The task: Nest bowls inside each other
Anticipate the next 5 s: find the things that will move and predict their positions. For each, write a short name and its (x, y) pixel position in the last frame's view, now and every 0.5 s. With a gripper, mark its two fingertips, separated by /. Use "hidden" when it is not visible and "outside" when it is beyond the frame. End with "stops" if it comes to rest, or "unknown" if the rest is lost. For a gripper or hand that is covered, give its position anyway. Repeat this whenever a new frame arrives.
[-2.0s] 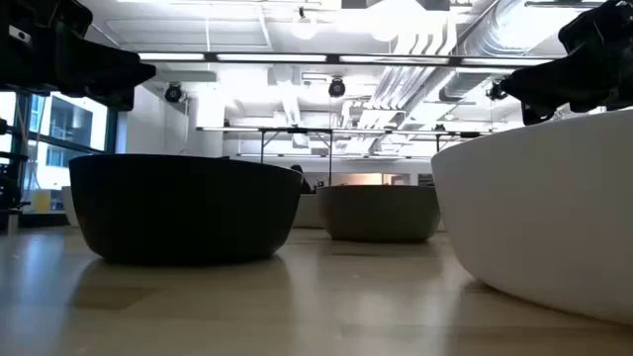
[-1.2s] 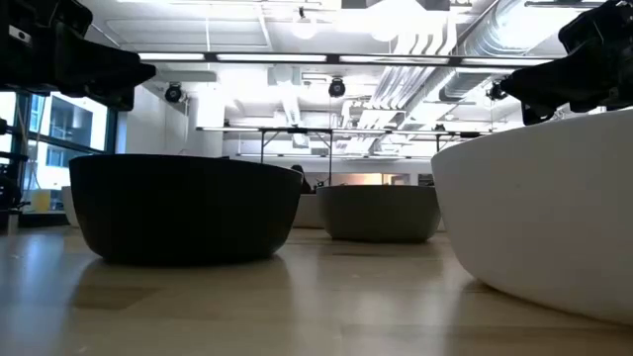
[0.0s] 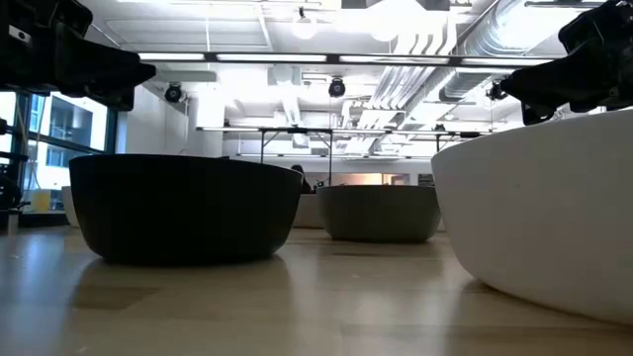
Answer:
robot's left gripper: (153, 71)/(139, 62) (153, 71)/(139, 62) (153, 70)/(139, 62) (153, 71)/(139, 62) (153, 71)/(139, 62) (153, 70)/(139, 62) (153, 67)/(139, 64) (149, 12)/outside (149, 7)/outside (148, 1)/outside (149, 2)/outside
robot's right gripper: (511, 79)/(500, 87) (511, 80)/(500, 87) (511, 80)/(500, 87) (511, 80)/(500, 87) (511, 80)/(500, 87) (511, 79)/(500, 86) (510, 74)/(501, 85) (510, 74)/(501, 85) (510, 73)/(501, 86) (502, 52)/(495, 67) (499, 36)/(492, 51)

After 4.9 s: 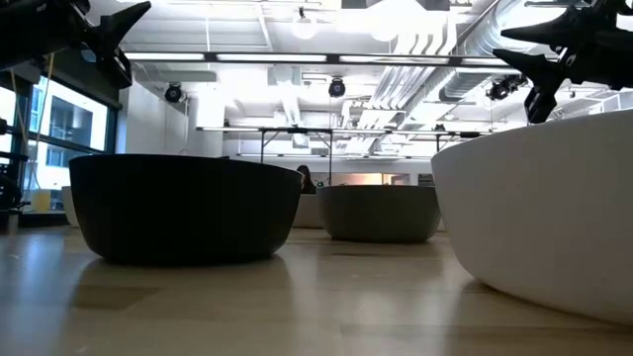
robot's left gripper: (148, 2)/outside (156, 22)/(145, 1) outside outside outside (180, 4)/outside (183, 12)/outside (185, 16)/outside (188, 22)/(180, 3) stops
robot's right gripper: (498, 36)/(492, 51) (505, 29)/(496, 45) outside outside outside (460, 36)/(466, 44) (509, 99)/(520, 103) (499, 139)/(511, 140) (485, 175)/(495, 176) (483, 200)/(493, 200) (474, 199)/(484, 201)

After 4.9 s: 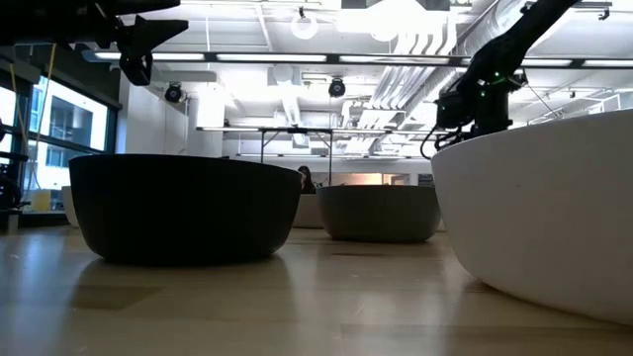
white bowl: (452, 211) (452, 211) (452, 211) (452, 211) (452, 211) (452, 211) (439, 195) (426, 180) (411, 162) (393, 141) (380, 130)
robot's left gripper: (188, 24)/(181, 4) (189, 24)/(182, 5) (189, 25)/(182, 6) (189, 25)/(182, 6) (189, 27)/(182, 8) (189, 33)/(182, 14) (189, 34)/(182, 15) (189, 35)/(183, 16) (189, 37)/(183, 18) (189, 42)/(183, 24) (189, 42)/(183, 24)
robot's right gripper: (482, 200)/(492, 201) (475, 199)/(485, 201) (476, 199)/(486, 201) (479, 200)/(485, 201) (484, 209)/(485, 209) (470, 207)/(471, 207) (468, 203)/(468, 204) (464, 199)/(464, 199) (436, 155)/(436, 155) (418, 136)/(418, 136) (417, 132)/(417, 132)

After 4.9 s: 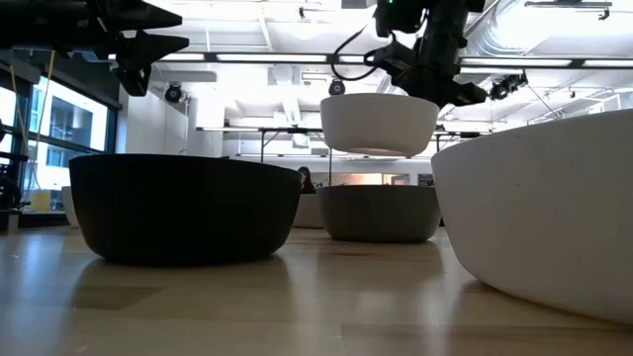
white bowl: (379, 125) (383, 151) (384, 175) (378, 189) (374, 195) stops
robot's left gripper: (189, 42)/(183, 24) (189, 42)/(183, 24) (188, 40)/(182, 22) (188, 41)/(182, 22) (188, 43)/(182, 25) (188, 44)/(182, 26) (190, 53)/(184, 36) (192, 60)/(187, 43) (192, 60)/(187, 43) (193, 60)/(188, 44) (195, 61)/(193, 47)
robot's right gripper: (417, 133)/(417, 133) (420, 140)/(421, 140) (425, 171)/(425, 171) (415, 179)/(416, 179) (410, 178)/(412, 179) (403, 175)/(414, 178) (360, 149)/(370, 155) (361, 162)/(367, 166) (342, 146)/(343, 148) (296, 74)/(297, 77) (292, 25)/(292, 27)

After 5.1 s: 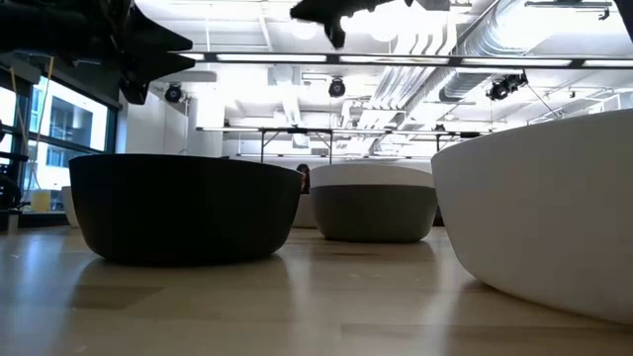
robot's left gripper: (195, 61)/(193, 47) (195, 61)/(193, 47) (195, 61)/(193, 47) (195, 73)/(195, 60) stops
robot's right gripper: (292, 10)/(292, 12) outside outside (360, 91)/(361, 92) (360, 91)/(361, 92) (360, 92)/(361, 92) (358, 90)/(359, 91) (350, 84)/(351, 86) (351, 85)/(352, 86) (344, 78)/(345, 79) (356, 85)/(357, 86)

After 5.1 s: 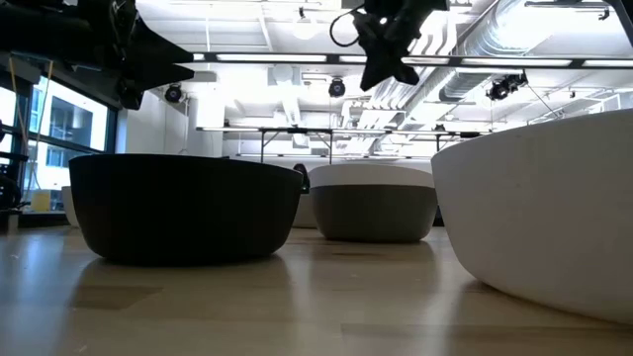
light gray bowl: (325, 211) (325, 211) (325, 211) (325, 211) (325, 211) (325, 211) (325, 211) (325, 211) (326, 211) (328, 192) (344, 152)
robot's left gripper: (195, 73)/(194, 60) (194, 76)/(193, 63) (194, 76)/(193, 63) (193, 79)/(192, 67) (193, 82)/(192, 70) (192, 84)/(192, 72) stops
robot's right gripper: (361, 89)/(362, 90) (363, 92)/(364, 93) (360, 143)/(366, 145) (359, 171)/(366, 172) (351, 184)/(360, 186) (350, 186)/(359, 188) (351, 195)/(360, 197) (352, 199)/(358, 200) (357, 202)/(358, 202) (354, 187)/(354, 187) (377, 144)/(377, 144)

